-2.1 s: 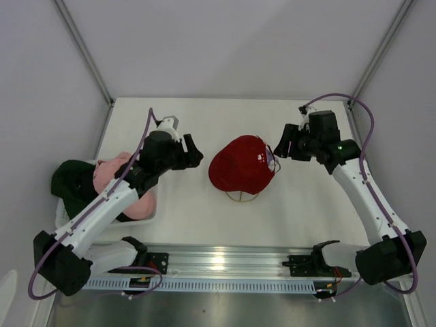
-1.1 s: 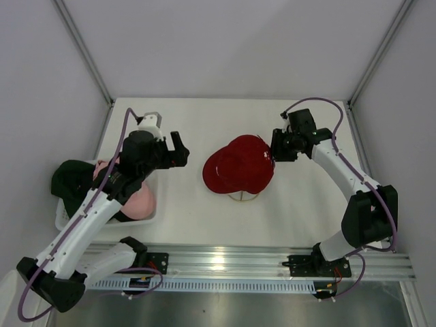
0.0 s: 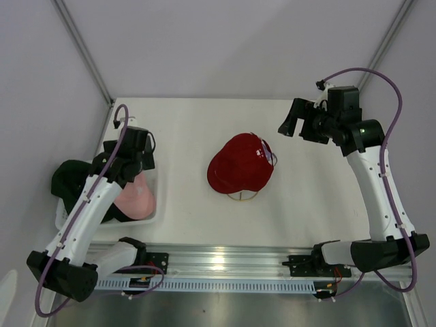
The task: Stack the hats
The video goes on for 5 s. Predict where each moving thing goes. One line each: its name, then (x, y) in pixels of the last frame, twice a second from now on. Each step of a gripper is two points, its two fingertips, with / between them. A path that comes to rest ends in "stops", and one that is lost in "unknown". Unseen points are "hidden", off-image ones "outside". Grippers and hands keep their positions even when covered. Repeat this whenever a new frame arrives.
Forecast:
pink cap: (124, 185) (126, 184) (150, 157) (198, 164) (224, 164) (232, 156) (232, 155) (226, 162) (228, 163) (231, 153) (232, 158)
robot's left gripper: (119, 165)/(143, 161) (124, 167)/(134, 165) (137, 136)/(137, 136) (191, 151)/(192, 153) (221, 151)/(221, 151) (225, 143)/(225, 143) (227, 140)/(227, 140) (223, 147)/(223, 147) (224, 148)/(224, 148) (228, 137)/(228, 137) (230, 143)/(230, 143)
robot's right gripper: (280, 130)/(303, 135) (279, 129)/(302, 134) (272, 118)/(293, 122) (268, 110)/(287, 110) (252, 138)/(269, 141) (253, 145)/(266, 149) (248, 149)/(250, 150) (264, 118)/(264, 118) (259, 126)/(270, 128) (244, 145)/(254, 148) (258, 122)/(258, 122)

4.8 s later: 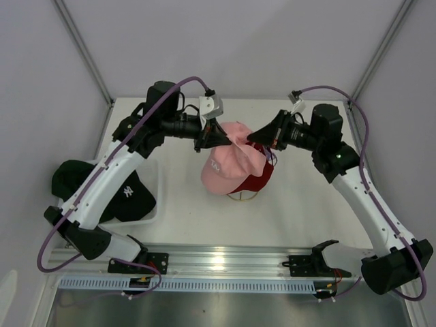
pink cap: (232, 158) (231, 157) (232, 154) (237, 150) (243, 156) (241, 161) (237, 156) (237, 145) (239, 149) (239, 153) (239, 158)
robot's left gripper: (232, 142)/(232, 142) (230, 143)/(230, 143) (230, 132)/(230, 132) (232, 134)/(232, 134) (229, 133)/(229, 133) (231, 137)/(231, 137) (235, 138)/(235, 138) (239, 127)/(239, 127) (237, 132)/(237, 132) (237, 134)/(237, 134) (232, 143)/(232, 143)
robot's right gripper: (248, 136)/(248, 136) (265, 121)/(266, 121) (253, 134)/(262, 146) (254, 126)/(255, 131) (263, 123)/(263, 123) (267, 157)/(267, 157) (267, 162)/(267, 162) (270, 144)/(284, 150) (267, 134)/(277, 144) (261, 145)/(267, 148) (278, 132)/(278, 132)

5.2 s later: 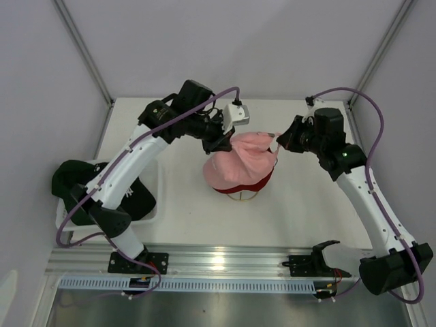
pink cap: (240, 161) (242, 162) (243, 159) (241, 158) (241, 158) (245, 155) (247, 152) (243, 150) (234, 146) (230, 145) (230, 145)
red cap: (240, 163) (241, 162) (241, 159) (242, 158) (242, 158) (243, 156) (244, 154) (241, 152) (235, 148) stops
gold wire hat stand: (242, 178) (243, 176) (245, 174) (246, 172) (246, 172) (248, 170) (249, 168) (246, 165) (239, 162) (235, 161) (235, 161)
robot's left gripper: (231, 149)/(231, 149) (235, 159)/(235, 159) (221, 150)/(231, 165) (198, 157)/(212, 154) (206, 161)/(214, 155) (213, 158)/(216, 157) (214, 155)/(214, 155) (212, 174)/(212, 174) (206, 192)/(206, 192) (190, 160)/(198, 158) (133, 151)/(155, 139)
robot's right gripper: (279, 138)/(279, 138) (276, 156)/(276, 156) (272, 154)/(273, 154) (270, 151)/(274, 151) (269, 151)/(273, 152) (269, 155)/(273, 156) (272, 152)/(277, 153) (270, 147)/(276, 149) (262, 142)/(281, 146) (269, 144)/(292, 147) (276, 128)/(300, 131)

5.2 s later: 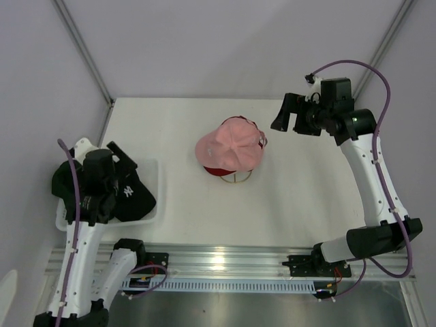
black cap: (119, 192) (119, 191) (126, 180) (153, 150) (195, 139) (214, 135) (217, 137) (217, 138) (218, 139) (222, 140) (226, 141)
robot's left gripper: (108, 175)/(129, 158) (108, 181)/(125, 172) (114, 166)/(114, 166) (140, 142)/(140, 142) (183, 123)/(183, 123) (205, 120)/(205, 120) (204, 123)/(204, 123) (204, 123)/(204, 123) (205, 123)/(205, 123) (203, 117)/(203, 117) (214, 120)/(214, 120)
robot's right gripper: (272, 126)/(295, 129) (268, 124)/(289, 126) (269, 116)/(291, 118) (265, 108)/(286, 110) (248, 102)/(263, 101) (235, 108)/(247, 111) (255, 92)/(268, 97) (240, 107)/(253, 110) (244, 108)/(253, 110) (254, 110)/(254, 110) (273, 127)/(273, 127)

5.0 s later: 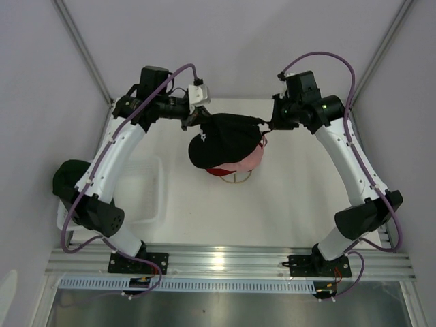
pink cap: (230, 145) (230, 145) (241, 143) (244, 143) (246, 142) (246, 142) (250, 140) hidden hidden hidden hidden
black cap: (226, 140) (230, 144) (242, 143) (246, 142) (249, 142) (249, 142) (254, 139) (255, 136) (254, 135) (252, 135) (249, 134)
red cap: (233, 146) (233, 146) (243, 145) (246, 144) (247, 144) (247, 144) (250, 141) (252, 136) (253, 135) (251, 135) (249, 135)
gold wire hat stand: (235, 161) (235, 161) (245, 159) (249, 158) (250, 157) (251, 157) (253, 155) (255, 150) (255, 149) (254, 148) (252, 147)
robot's left gripper: (213, 119)/(213, 119) (218, 129)/(218, 129) (206, 119)/(216, 132) (202, 153)/(213, 148) (213, 144)/(217, 141) (218, 151)/(225, 145) (224, 143)/(224, 143) (225, 140)/(225, 140) (224, 142)/(224, 142) (214, 152)/(218, 150) (200, 154)/(216, 151)
robot's right gripper: (272, 125)/(272, 125) (273, 139)/(273, 139) (284, 135)/(286, 135) (279, 135)/(282, 136) (278, 135)/(282, 135) (279, 135)/(282, 136) (281, 134)/(284, 134) (281, 134)/(285, 134) (282, 134)/(289, 136) (278, 121)/(297, 123) (283, 112)/(305, 114)

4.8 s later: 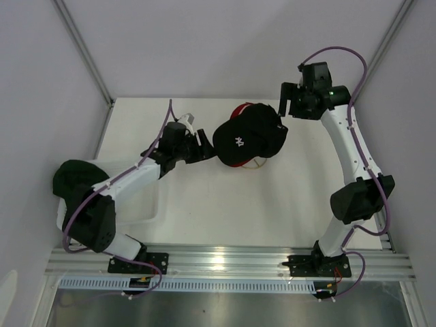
dark green cap: (84, 191) (84, 191) (84, 191) (84, 191) (84, 191) (86, 190) (89, 188) (90, 190) (90, 190) (90, 189) (95, 155)
robot's left gripper: (205, 156)/(217, 153) (166, 140)/(188, 136) (80, 187)/(99, 165) (74, 199)/(91, 181) (78, 187)/(94, 172) (87, 181)/(88, 180) (91, 171)/(91, 171) (81, 159)/(101, 148) (79, 171)/(97, 154) (93, 167)/(96, 164) (94, 147)/(94, 147)
robot's right gripper: (280, 114)/(302, 116) (273, 101)/(296, 102) (245, 111)/(266, 108) (240, 116)/(261, 113) (240, 114)/(262, 112) (238, 110)/(261, 110) (240, 110)/(263, 109) (234, 92)/(255, 91) (233, 97)/(254, 97) stops

